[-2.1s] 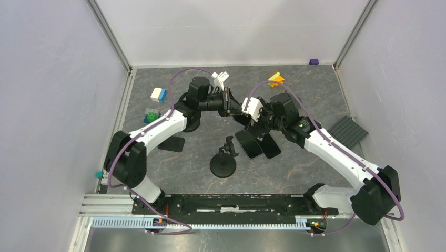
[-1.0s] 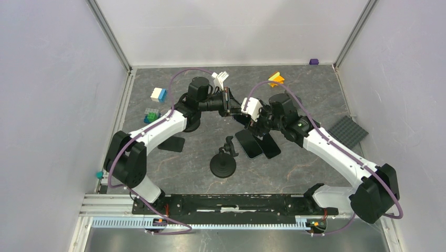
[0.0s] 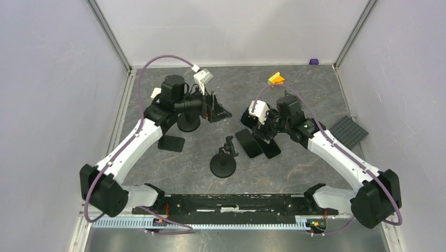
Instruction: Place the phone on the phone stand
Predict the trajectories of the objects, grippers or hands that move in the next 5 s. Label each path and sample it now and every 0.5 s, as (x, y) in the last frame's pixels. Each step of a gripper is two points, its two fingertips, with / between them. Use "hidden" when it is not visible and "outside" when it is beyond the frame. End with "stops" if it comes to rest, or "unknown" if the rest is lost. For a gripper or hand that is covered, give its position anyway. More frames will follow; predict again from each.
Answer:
blue-edged phone: (251, 120) (250, 125) (249, 126) (249, 127) (248, 128) (246, 133) (243, 134) (240, 134) (240, 129) (239, 126) (238, 125)
black round-base phone stand: (224, 159) (224, 159) (224, 159) (224, 156) (229, 155) (236, 156) (237, 157) (239, 158) (241, 158) (240, 157) (238, 156)
left gripper: (231, 114)/(226, 118) (220, 149)/(215, 155) (230, 149)/(223, 157) (231, 146)/(226, 152) (229, 141)/(227, 146) (232, 142)/(231, 147) (233, 142)/(232, 146) (234, 142)/(233, 146) (235, 138)/(233, 143) (234, 137)/(232, 142) (232, 136)/(231, 140)
right gripper: (256, 120)/(252, 132) (256, 125)/(252, 138) (256, 126)/(252, 139) (255, 127)/(251, 141) (252, 128)/(248, 144) (249, 130)/(242, 148) (246, 130)/(238, 150) (243, 130)/(234, 151) (242, 127)/(232, 145) (241, 125)/(231, 143) (240, 124)/(229, 141)

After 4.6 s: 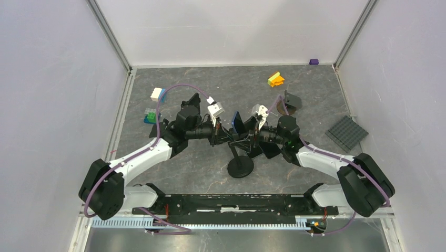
blue-edged phone: (239, 126) (237, 124) (237, 124) (236, 125) (239, 128) (243, 132) (244, 134) (244, 133) (244, 131) stops
black round-base phone stand: (239, 157) (238, 156) (238, 155) (238, 155) (241, 156) (247, 154) (247, 154) (246, 154) (245, 153) stops
right gripper: (241, 125)/(231, 143) (239, 124)/(229, 141) (239, 123)/(229, 140) (238, 125)/(229, 142) (241, 128)/(232, 146) (246, 131)/(239, 150) (247, 133)/(240, 151) (246, 132)/(240, 150) (246, 131)/(240, 148) (244, 129)/(235, 147) (243, 128)/(234, 146)

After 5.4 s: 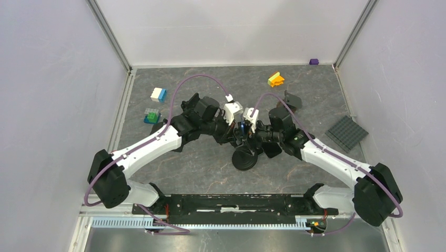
blue-edged phone: (243, 129) (244, 132) (244, 133) (244, 134) (246, 134) (248, 132) (250, 129) (250, 127) (250, 125) (253, 119) (253, 120)
black round-base phone stand: (243, 151) (245, 155) (247, 157) (247, 158) (249, 158) (250, 153) (250, 149) (249, 148) (247, 146) (240, 149) (231, 148)
left gripper: (237, 137)/(234, 142) (238, 138)/(235, 143) (238, 139)/(235, 144) (238, 141)/(236, 146) (240, 141)/(237, 146) (242, 140)/(240, 145) (242, 138)/(239, 143) (241, 137)/(238, 142) (239, 135)/(236, 140) (234, 139)/(232, 144) (226, 136)/(224, 141)
right gripper: (244, 129)/(236, 147) (245, 131)/(237, 149) (245, 132)/(238, 151) (245, 132)/(239, 152) (247, 133)/(241, 151) (250, 131)/(246, 148) (252, 129)/(248, 145) (253, 127)/(249, 144) (254, 125)/(249, 141) (258, 121)/(251, 135) (258, 122)/(251, 136)

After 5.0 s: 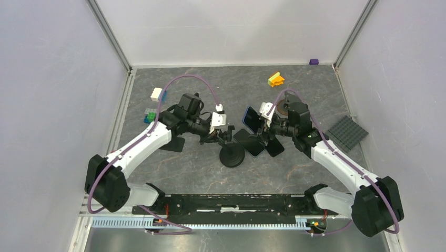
blue-edged phone: (253, 120) (248, 123) (245, 124) (242, 125) (242, 128) (242, 128) (243, 124) (244, 122) stops
black round-base phone stand: (231, 148) (229, 154) (237, 149) (240, 150) (241, 153) (241, 156) (242, 153) (242, 152) stops
left gripper: (226, 136)/(224, 141) (228, 140)/(226, 145) (232, 134)/(231, 139) (234, 133)/(233, 138) (235, 136)/(234, 141) (236, 137)/(235, 142) (237, 133)/(236, 138) (238, 132)/(235, 136) stops
right gripper: (258, 122)/(251, 136) (253, 124)/(244, 140) (250, 125)/(241, 141) (247, 126)/(239, 142) (247, 128)/(238, 145) (247, 128)/(237, 144) (247, 124)/(236, 141) stops

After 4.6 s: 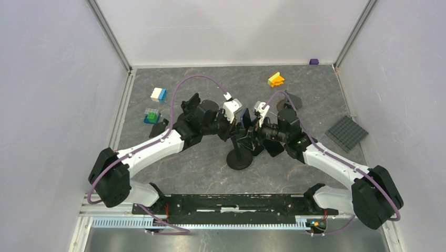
left gripper: (237, 130)/(233, 135) (238, 130)/(234, 135) (238, 129)/(234, 134) (238, 129)/(234, 134) (238, 129)/(234, 134) (238, 129)/(234, 134) (237, 129)/(234, 134) (238, 136)/(235, 141) stops
right gripper: (248, 123)/(238, 140) (248, 124)/(239, 140) (249, 125)/(240, 140) (248, 125)/(240, 141) (248, 126)/(241, 141) (248, 126)/(241, 141) (247, 127)/(241, 142) (247, 130)/(242, 145) stops

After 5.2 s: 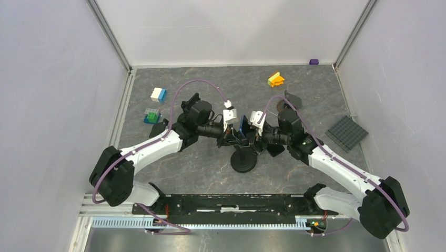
blue-edged phone: (246, 128) (249, 123) (252, 119) (248, 126) (245, 133) (242, 135) (239, 136) (239, 135) (240, 134) (246, 131) (239, 129)
black round-base phone stand: (242, 154) (240, 155) (238, 154) (232, 151) (226, 148) (227, 149) (230, 150) (231, 152) (233, 153) (227, 152) (227, 150)
left gripper: (239, 139)/(237, 143) (237, 141)/(235, 146) (236, 140)/(233, 145) (232, 139)/(230, 144) (228, 138)/(226, 143) (229, 138)/(227, 143) (231, 139)/(229, 143) (231, 141)/(229, 145) (232, 140)/(230, 145) (230, 139)/(228, 143) (230, 136)/(228, 141)
right gripper: (249, 129)/(245, 146) (253, 125)/(247, 141) (256, 122)/(250, 136) (252, 127)/(246, 144) (249, 131)/(242, 151) (246, 133)/(239, 153) (243, 134)/(236, 155) (243, 134)/(236, 155) (244, 133)/(237, 154) (249, 130)/(242, 148) (242, 129)/(237, 144)

